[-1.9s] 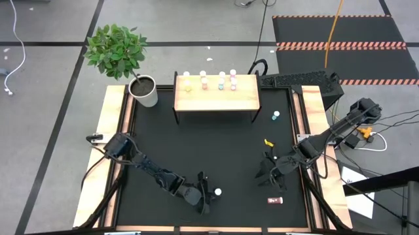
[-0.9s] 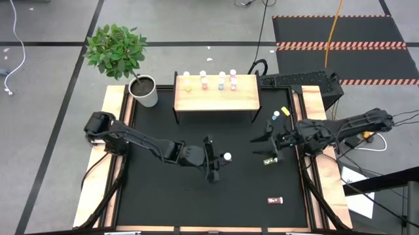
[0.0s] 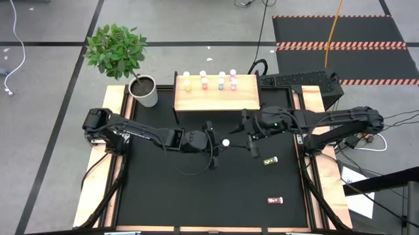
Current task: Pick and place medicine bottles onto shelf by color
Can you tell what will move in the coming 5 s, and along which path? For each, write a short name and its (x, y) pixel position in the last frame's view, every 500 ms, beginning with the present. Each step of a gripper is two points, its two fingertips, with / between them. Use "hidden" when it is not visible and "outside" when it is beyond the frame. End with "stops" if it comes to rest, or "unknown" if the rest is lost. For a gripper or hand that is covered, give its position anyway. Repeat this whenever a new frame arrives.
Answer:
pink medicine bottle: (224, 145) (225, 143) (223, 143) (223, 143) (223, 141) (229, 116) (235, 92) stops
left gripper: (226, 142)/(226, 149) (226, 140)/(226, 147) (225, 140)/(225, 147) (225, 139)/(225, 148) (222, 133)/(223, 150) (212, 129)/(213, 146) (203, 126)/(205, 142) (202, 126)/(204, 141) (202, 127)/(204, 142) (204, 128)/(205, 144) (220, 140)/(221, 157)
right gripper: (228, 134)/(230, 146) (227, 134)/(230, 146) (224, 136)/(227, 146) (220, 138)/(222, 147) (221, 138)/(222, 145) (228, 111)/(228, 117) (234, 86)/(233, 92) (234, 86)/(232, 92) (234, 86)/(232, 95) (243, 93)/(241, 102) (260, 122)/(259, 132)

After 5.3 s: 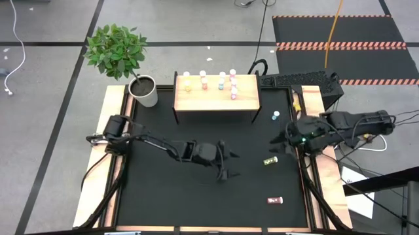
red medicine bottle: (275, 200) (275, 200) (275, 201) (274, 202) (272, 200) (252, 176) (248, 170) (245, 164) (241, 158) (246, 147) (253, 134)
left gripper: (240, 157)/(240, 174) (242, 168)/(243, 186) (236, 170)/(239, 188) (232, 174)/(234, 192) (230, 171)/(232, 188) (244, 151)/(241, 172) (243, 152)/(241, 168) (242, 153)/(240, 164) (242, 154)/(240, 161) (245, 143)/(245, 151) (252, 130)/(254, 139)
right gripper: (270, 142)/(269, 151) (274, 177)/(278, 186) (276, 192)/(280, 200) (276, 196)/(280, 203) (275, 196)/(278, 203) (255, 174)/(255, 181) (252, 168)/(252, 175) (248, 161)/(249, 168) (244, 155)/(245, 162) (257, 132)/(258, 143) (265, 115)/(265, 130)

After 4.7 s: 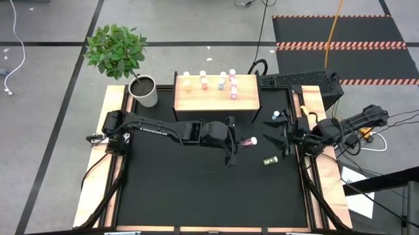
red medicine bottle: (248, 142) (257, 128) (256, 125) (256, 122) (252, 125) (249, 128) (249, 129) (244, 132) (244, 132) (247, 124) (248, 118)
left gripper: (247, 139)/(247, 147) (256, 125)/(258, 134) (256, 122)/(258, 131) (257, 120)/(259, 129) (253, 123)/(253, 133) (249, 125)/(249, 137) (246, 123)/(247, 137) (246, 124)/(247, 137) (246, 127)/(247, 137) (250, 118)/(250, 127) (251, 114)/(251, 122)
right gripper: (263, 122)/(263, 135) (266, 111)/(266, 127) (261, 113)/(262, 126) (257, 115)/(259, 125) (252, 119)/(253, 127) (248, 122)/(249, 129) (248, 123)/(249, 130) (242, 127)/(243, 134) (240, 125)/(242, 135) (252, 116)/(252, 127) (247, 113)/(247, 126)

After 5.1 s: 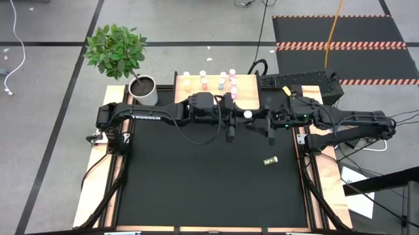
red medicine bottle: (248, 117) (248, 115) (248, 114) (247, 114) (247, 112) (234, 103) (221, 94) (218, 93) (209, 92) (204, 91) (204, 92)
left gripper: (251, 113)/(251, 121) (250, 110)/(251, 118) (250, 107)/(248, 117) (249, 106)/(249, 115) (249, 104)/(249, 113) (236, 97)/(236, 105) (223, 89)/(222, 97) (220, 89)/(219, 97) (211, 87)/(210, 95) (205, 86)/(205, 94) (206, 87)/(205, 95)
right gripper: (245, 113)/(245, 127) (244, 113)/(245, 123) (245, 115)/(245, 122) (245, 115)/(245, 122) (244, 113)/(245, 120) (250, 109)/(248, 117) (258, 105)/(252, 115) (264, 106)/(257, 116) stops

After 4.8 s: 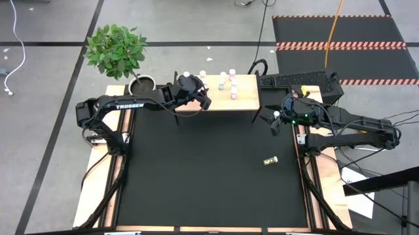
left gripper: (206, 87)/(205, 95) (206, 86)/(206, 95) (201, 85)/(208, 94) (197, 93)/(204, 103) (202, 113)/(207, 121) (203, 123)/(207, 133) (199, 129)/(201, 142) (194, 137)/(195, 150) (196, 147)/(197, 158) stops
right gripper: (264, 106)/(259, 116) (264, 106)/(259, 116) (263, 106)/(258, 116) (263, 110)/(257, 120) (269, 132)/(264, 139) (270, 146)/(268, 153) (270, 152)/(270, 161) (269, 157)/(268, 166) (275, 161)/(272, 170) stops

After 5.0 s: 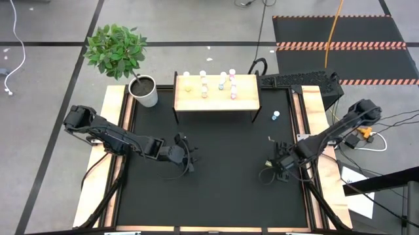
yellow-green medicine bottle: (272, 166) (265, 168) (238, 160) (234, 158) (234, 159) (234, 154) (242, 143) (249, 133) stops
left gripper: (198, 148)/(198, 159) (204, 150)/(203, 163) (215, 148)/(215, 163) (229, 150)/(227, 161) (232, 152)/(230, 160) (233, 150)/(232, 157) (242, 141)/(242, 149) (251, 133)/(251, 141) (250, 131)/(250, 139) (249, 130)/(249, 138) (247, 130)/(247, 140)
right gripper: (273, 163)/(270, 169) (266, 164)/(263, 171) (239, 157)/(240, 164) (236, 156)/(237, 162) (237, 154)/(239, 161) (244, 139)/(246, 147) (254, 126)/(256, 135) (260, 118)/(262, 128) (250, 124)/(252, 136) (246, 127)/(248, 137) (245, 130)/(246, 137)

